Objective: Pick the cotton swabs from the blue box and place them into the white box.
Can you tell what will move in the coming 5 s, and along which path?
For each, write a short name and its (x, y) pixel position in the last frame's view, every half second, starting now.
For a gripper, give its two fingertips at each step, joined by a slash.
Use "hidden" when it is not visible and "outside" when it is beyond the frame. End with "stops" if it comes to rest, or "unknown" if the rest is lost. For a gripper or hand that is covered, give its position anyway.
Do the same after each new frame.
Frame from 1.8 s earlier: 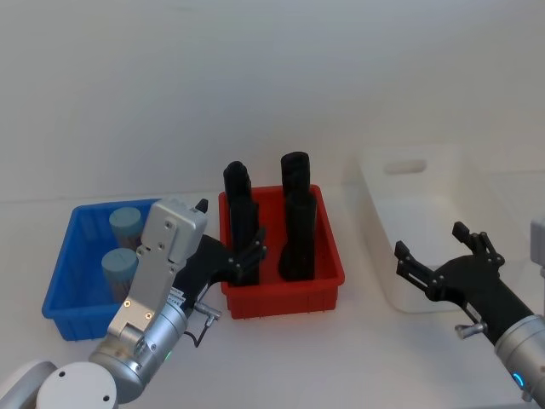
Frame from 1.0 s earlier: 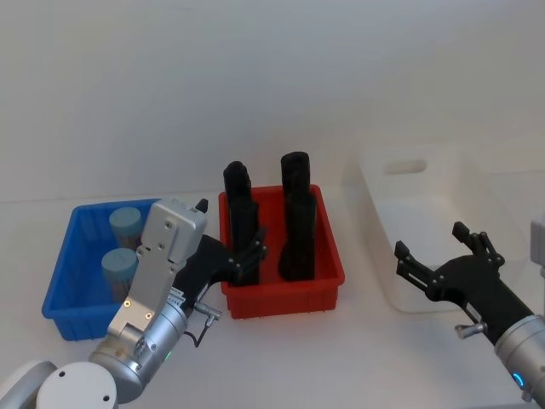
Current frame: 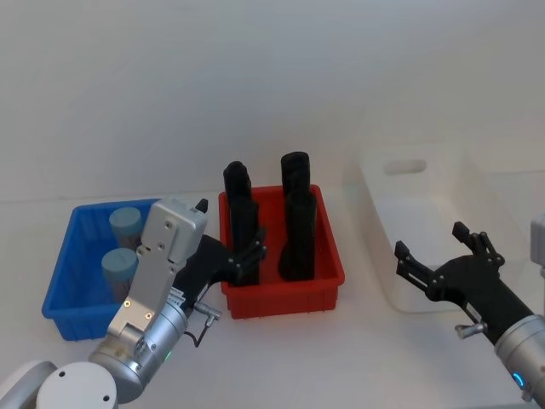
cotton swab jar with blue lid: (123, 275) (123, 275) (123, 275) hidden hidden (123, 275) (123, 275) (123, 275) (123, 266) (144, 246) (171, 224)
left gripper: (204, 202)/(262, 230) (204, 202)/(262, 230) (196, 203)/(255, 230) (165, 206)/(225, 227) (128, 216)/(188, 230) (100, 232)/(158, 241) (90, 246)/(146, 253) (95, 254)/(142, 258) (100, 244)/(142, 248) (123, 220)/(163, 228) (152, 194)/(189, 206)

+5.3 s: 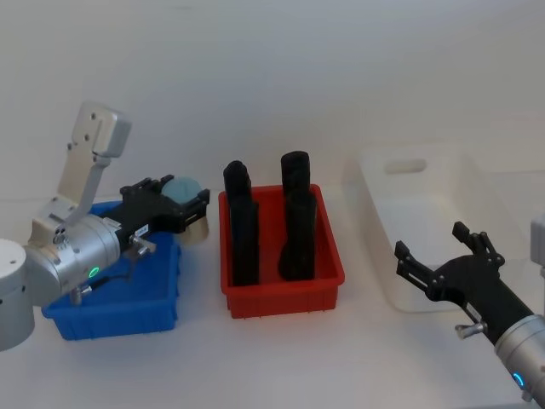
cotton swab jar with blue lid: (186, 211) (220, 212) (253, 213) (275, 213) (278, 213) (279, 213) (279, 213) (280, 213) (278, 212) (272, 209) (275, 207)
left gripper: (169, 179)/(205, 193) (204, 177)/(239, 194) (240, 176)/(273, 195) (263, 175)/(294, 196) (266, 175)/(297, 196) (268, 174)/(299, 196) (268, 174)/(299, 196) (269, 174)/(300, 196) (269, 174)/(300, 196) (267, 173)/(300, 199) (263, 172)/(304, 202)
right gripper: (399, 245)/(458, 226) (397, 246)/(455, 226) (394, 247)/(452, 226) (377, 250)/(433, 225) (337, 257)/(389, 225) (303, 258)/(352, 221) (279, 251)/(329, 214) (261, 244)/(307, 208) (255, 235)/(298, 204) (254, 232)/(293, 209) (257, 231)/(295, 207)

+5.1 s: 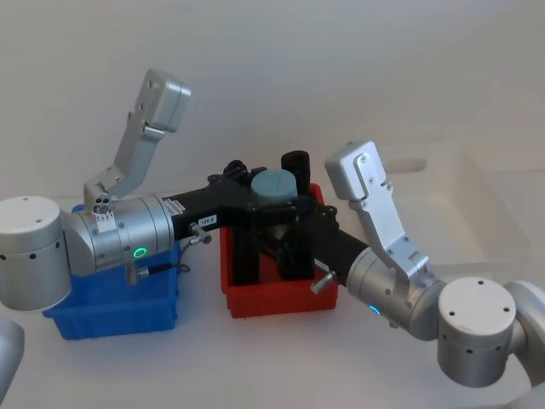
cotton swab jar with blue lid: (275, 207) (318, 198) (394, 191) (450, 190) (462, 197) (449, 249) (445, 265) stops
left gripper: (262, 172)/(305, 203) (262, 173)/(304, 203) (262, 173)/(304, 203) (262, 173)/(304, 203) (262, 173)/(304, 203) (262, 173)/(304, 203) (262, 173)/(304, 203) (262, 173)/(304, 203) (262, 173)/(304, 203) (256, 177)/(300, 207) (241, 187)/(289, 218)
right gripper: (257, 231)/(295, 207) (295, 217)/(342, 197) (365, 200)/(416, 193) (422, 197)/(471, 196) (436, 203)/(482, 203) (428, 206)/(475, 200) (427, 201)/(477, 193) (428, 195)/(481, 187) (430, 191)/(483, 184) (427, 197)/(481, 188) (421, 212)/(476, 200)

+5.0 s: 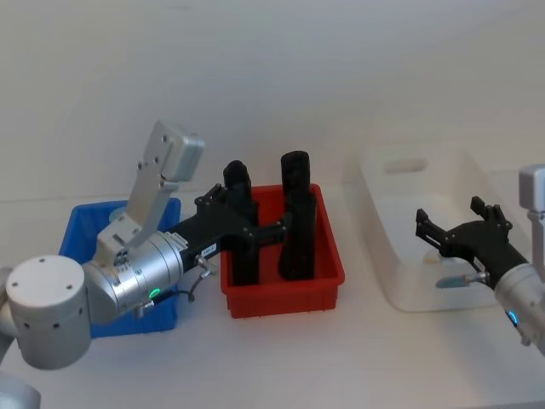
left gripper: (241, 187)/(289, 218) (225, 195)/(278, 225) (213, 199)/(269, 228) (204, 202)/(262, 230) stops
right gripper: (421, 212)/(476, 200) (409, 231)/(466, 216) (404, 238)/(462, 221) (399, 245)/(458, 226) stops

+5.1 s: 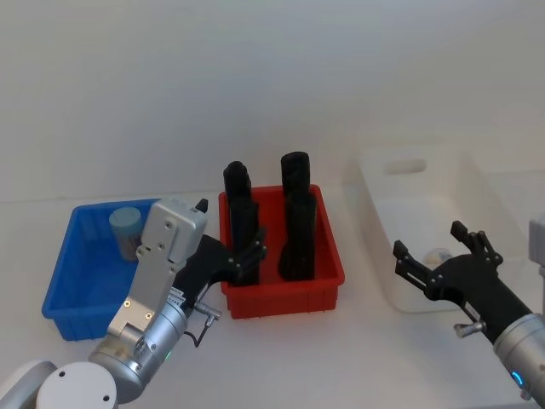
black garbage bag roll: (299, 236) (299, 236) (299, 236) (299, 236) (299, 236) (299, 236) (301, 226) (305, 209) (309, 192) (348, 176) (396, 167)
right gripper: (398, 244)/(456, 225) (369, 233)/(423, 209) (336, 222)/(384, 194) (304, 226)/(346, 194) (285, 228)/(323, 197) (279, 224)/(315, 200) (282, 211)/(317, 191) (290, 193)/(323, 174) (297, 175)/(329, 158) (336, 153)/(372, 144) (384, 136)/(424, 137)

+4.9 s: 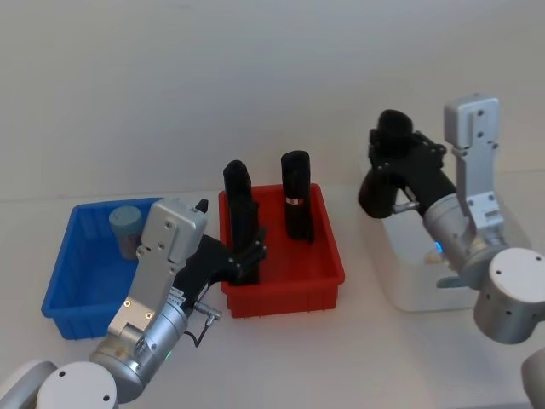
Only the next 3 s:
cotton swab jar with blue lid: (445, 268) (445, 268) (445, 268) (458, 268) stops
black garbage bag roll: (386, 164) (421, 188) (430, 231) (442, 245) (445, 251) stops
right gripper: (373, 135)/(413, 135) (408, 144)/(449, 144) (416, 155)/(458, 147) (410, 161)/(469, 149) stops

